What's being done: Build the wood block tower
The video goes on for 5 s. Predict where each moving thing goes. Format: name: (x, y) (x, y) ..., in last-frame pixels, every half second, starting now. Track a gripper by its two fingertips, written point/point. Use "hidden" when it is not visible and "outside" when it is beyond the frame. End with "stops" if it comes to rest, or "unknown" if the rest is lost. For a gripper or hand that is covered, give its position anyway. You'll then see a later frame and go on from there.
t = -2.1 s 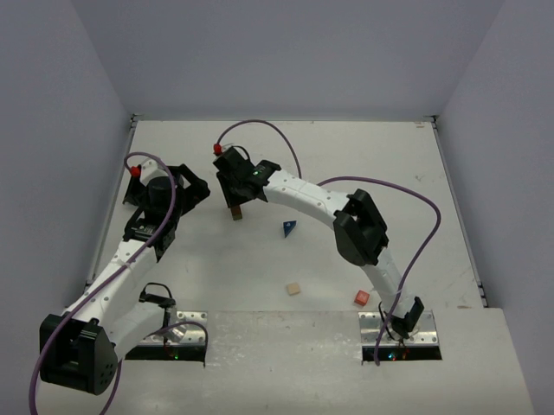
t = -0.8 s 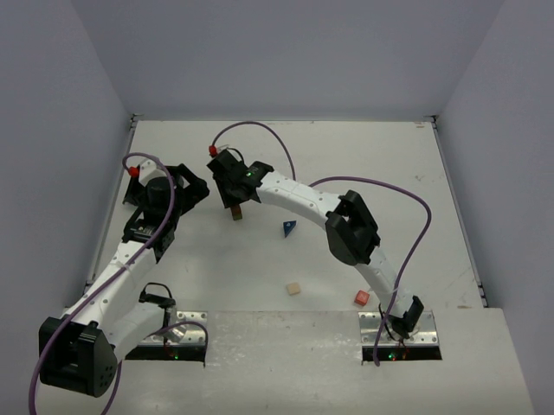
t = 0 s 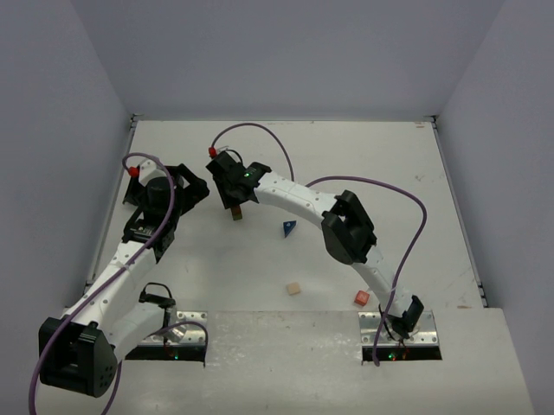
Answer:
robot's left gripper: (178, 197)/(203, 182) (178, 197)/(203, 182) (178, 197)/(203, 182) (181, 196)/(205, 181) (198, 198)/(221, 187) (197, 217)/(221, 202) (203, 210)/(213, 203) (215, 206)/(215, 206) (222, 204)/(222, 204) (224, 202)/(224, 202) (226, 203)/(226, 203)
robot's right gripper: (228, 201)/(236, 199) (228, 201)/(236, 198) (223, 203)/(241, 197) (223, 201)/(250, 191) (274, 208)/(301, 202) (291, 214)/(319, 211) (292, 215)/(319, 212) (293, 217)/(321, 213) stops

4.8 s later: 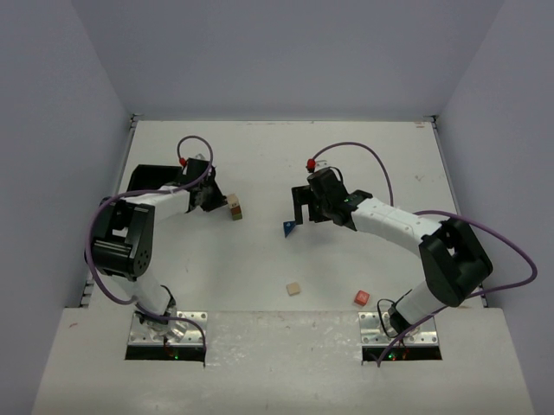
robot's left gripper: (226, 202)/(226, 202) (227, 203)/(227, 203) (227, 202)/(227, 202) (225, 203)/(225, 203) (225, 196)/(225, 196) (224, 196)/(224, 196) (215, 189)/(217, 189) (185, 183)/(212, 170) (184, 186)/(211, 173) stops
robot's right gripper: (297, 215)/(324, 212) (297, 215)/(325, 212) (297, 215)/(325, 212) (297, 215)/(325, 212) (297, 216)/(325, 213) (298, 217)/(326, 213) (300, 215)/(328, 212) (322, 218)/(352, 218) (341, 234)/(371, 240) (292, 270)/(318, 257) (287, 291)/(312, 277)

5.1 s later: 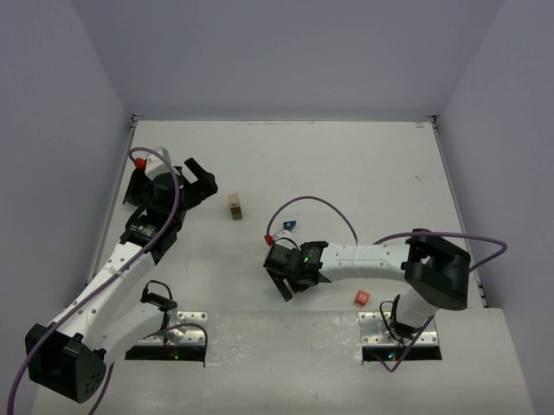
flat pale wood block: (293, 289) hidden hidden hidden hidden hidden (231, 192) (232, 193) stops
robot's left gripper: (184, 188)/(211, 176) (184, 188)/(211, 176) (184, 189)/(211, 176) (184, 188)/(212, 176) (183, 192)/(211, 180) (175, 197)/(202, 181) (173, 198)/(200, 182) stops
robot's right gripper: (289, 291)/(311, 278) (289, 290)/(302, 282) (293, 291)/(302, 286) (292, 283)/(298, 279) (255, 220)/(257, 213) (243, 202)/(242, 196) (235, 196)/(235, 190) (233, 194)/(233, 186) (234, 199)/(234, 192) stops

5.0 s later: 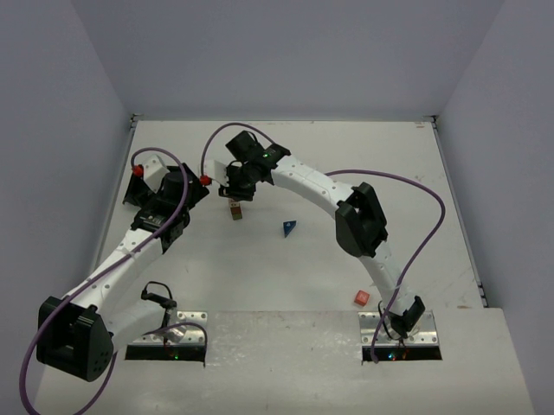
robot's left gripper: (172, 201)/(198, 185) (173, 200)/(200, 184) (179, 198)/(205, 182) (188, 207)/(213, 193) (192, 217)/(218, 203) (194, 218)/(220, 204) stops
robot's right gripper: (235, 200)/(235, 189) (234, 207)/(236, 179) (249, 198)/(260, 170) (259, 180)/(279, 159) (251, 183)/(272, 165) (248, 190)/(269, 173) (243, 189)/(263, 173) (242, 191)/(263, 175) stops

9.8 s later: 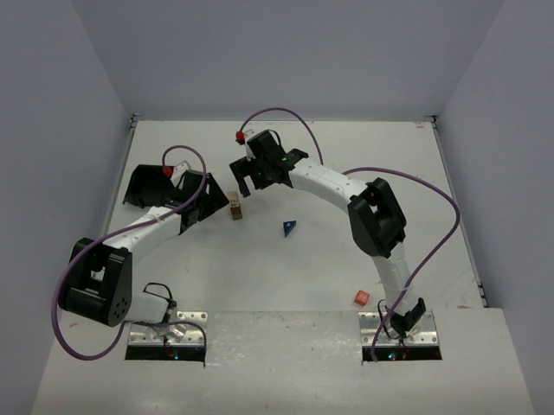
red cube: (362, 298) (362, 298) (362, 298) (362, 298) (362, 298) (362, 298) (362, 298) (362, 298) (362, 298) (360, 298) (335, 280)
robot's left gripper: (197, 214)/(223, 201) (197, 212)/(223, 199) (198, 209)/(223, 196) (198, 209)/(223, 197) (198, 208)/(223, 195) (199, 208)/(224, 195) (174, 201)/(200, 183) (179, 195)/(205, 180) (191, 189)/(217, 178) (194, 188)/(220, 179) (199, 188)/(226, 180)
robot's right gripper: (241, 189)/(266, 178) (245, 193)/(269, 182) (246, 195)/(270, 184) (246, 195)/(270, 184) (244, 196)/(267, 185) (243, 196)/(266, 184) (263, 198)/(288, 187) (319, 235)/(348, 233) (346, 279)/(375, 289) (352, 297)/(366, 302) (335, 282)/(342, 280)

